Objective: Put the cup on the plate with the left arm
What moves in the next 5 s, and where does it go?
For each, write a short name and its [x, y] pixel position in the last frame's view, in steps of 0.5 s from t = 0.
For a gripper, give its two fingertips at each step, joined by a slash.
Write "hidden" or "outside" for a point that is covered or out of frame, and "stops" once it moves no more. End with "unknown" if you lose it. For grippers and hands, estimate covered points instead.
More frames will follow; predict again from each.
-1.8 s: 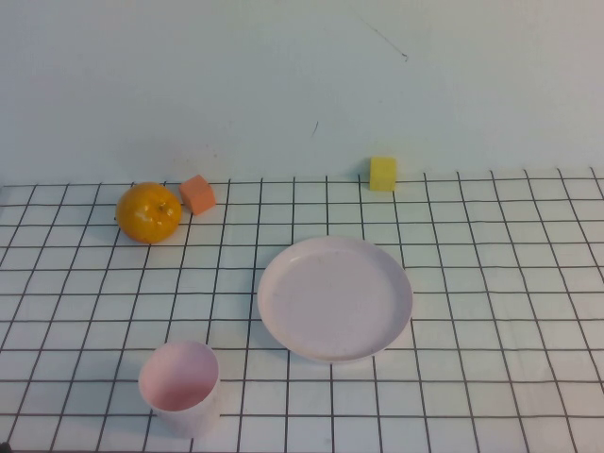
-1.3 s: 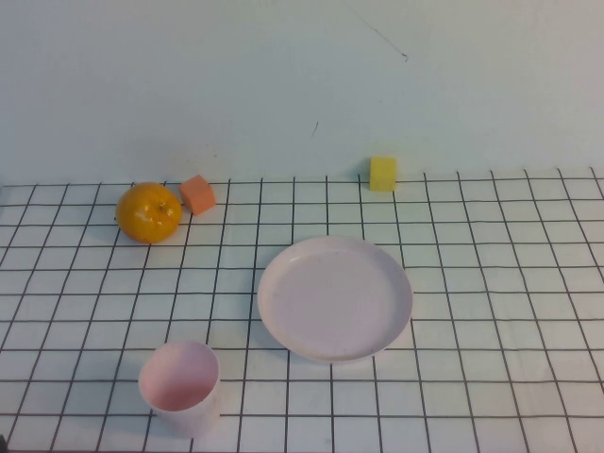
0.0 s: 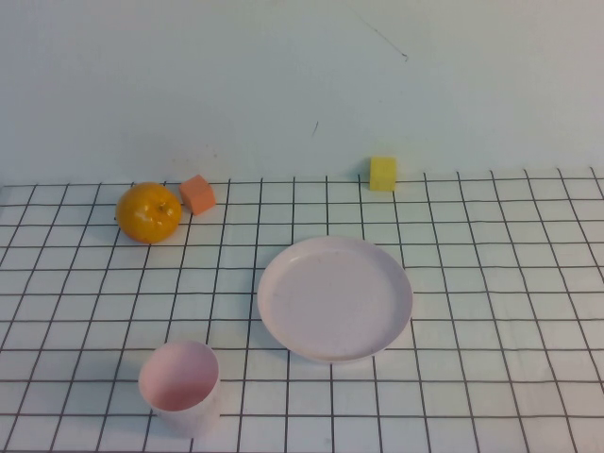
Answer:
pink cup: [180, 389] [180, 389] [180, 389] [180, 389] [180, 389] [184, 388] [266, 316] [328, 242] [317, 277] [314, 279] [312, 280]
robot's left gripper: outside outside outside [53, 406]/[113, 417] [108, 349]/[164, 351] [156, 366]/[171, 366] [230, 305]/[231, 305] [306, 223]/[307, 223] [293, 254]/[294, 255] [279, 245]/[304, 258] [204, 11]/[205, 12]

